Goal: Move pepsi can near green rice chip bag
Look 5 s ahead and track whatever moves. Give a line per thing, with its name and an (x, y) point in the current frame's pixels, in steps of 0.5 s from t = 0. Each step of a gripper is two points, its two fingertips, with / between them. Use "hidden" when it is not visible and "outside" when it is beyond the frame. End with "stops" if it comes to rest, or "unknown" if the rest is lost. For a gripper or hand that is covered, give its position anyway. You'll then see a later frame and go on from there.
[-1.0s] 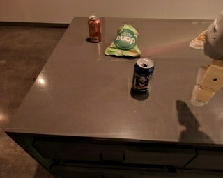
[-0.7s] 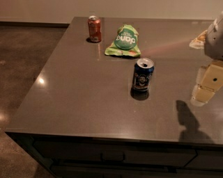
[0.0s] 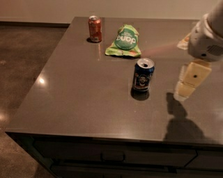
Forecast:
blue pepsi can: (143, 75) (143, 75) (143, 75) (143, 75) (143, 73) (142, 68) (141, 60) (140, 52) (140, 49) stops
robot gripper: (179, 98)/(178, 87) (161, 94)/(161, 83) (149, 91)/(151, 81) (143, 87)/(145, 77) (141, 79)/(144, 70) (141, 72)/(143, 63) (140, 63)/(142, 55) (139, 55)/(141, 48) (139, 51)/(141, 44) stops

